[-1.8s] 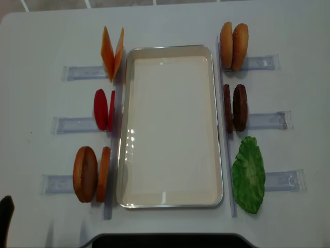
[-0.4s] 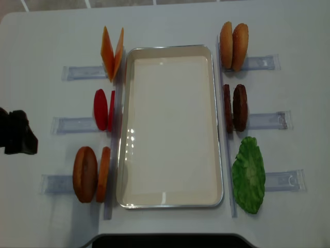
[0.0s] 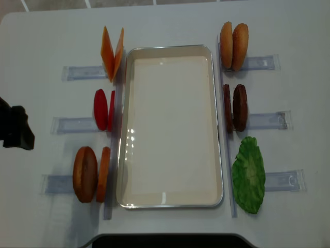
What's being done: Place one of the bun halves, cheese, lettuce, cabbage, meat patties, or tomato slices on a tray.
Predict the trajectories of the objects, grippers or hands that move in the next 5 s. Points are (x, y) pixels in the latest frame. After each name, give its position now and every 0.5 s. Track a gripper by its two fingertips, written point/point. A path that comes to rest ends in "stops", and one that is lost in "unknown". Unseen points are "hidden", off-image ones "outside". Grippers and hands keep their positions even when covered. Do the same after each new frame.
robot's left gripper: outside/(20, 130) outside/(20, 129) outside/(34, 128) (44, 142)/(85, 138) (78, 149)/(118, 146) (88, 148)/(126, 145) (100, 158)/(135, 157) (93, 164)/(126, 165) (89, 163)/(116, 165) (87, 159)/(113, 162) (96, 157)/(104, 158)

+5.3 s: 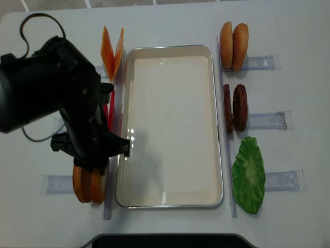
flat bun half with pale cut face: (99, 176) (101, 151) (125, 133) (140, 127) (159, 134) (167, 134) (170, 132) (169, 137) (168, 138) (170, 142) (169, 147)
robot's left gripper: (99, 158)/(106, 159) (95, 134)/(103, 134) (123, 124)/(130, 123) (141, 118)/(147, 117) (168, 128)/(173, 128) (175, 128)/(180, 127) (180, 125)/(185, 124) (178, 132)/(183, 130) (176, 131)/(181, 130) (177, 136)/(182, 134) (175, 142)/(181, 140)

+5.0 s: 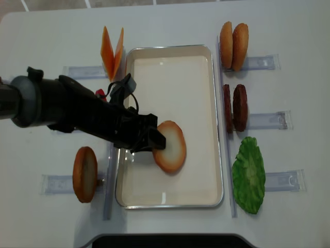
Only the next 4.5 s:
flat bun half with pale cut face: (169, 147) (165, 151) stops
robot's left gripper: (176, 140)/(182, 139) (156, 137)/(170, 134) (153, 106)/(173, 104) (95, 94)/(118, 95) (11, 117)/(39, 120) outside/(28, 142) outside/(20, 178) outside outside outside

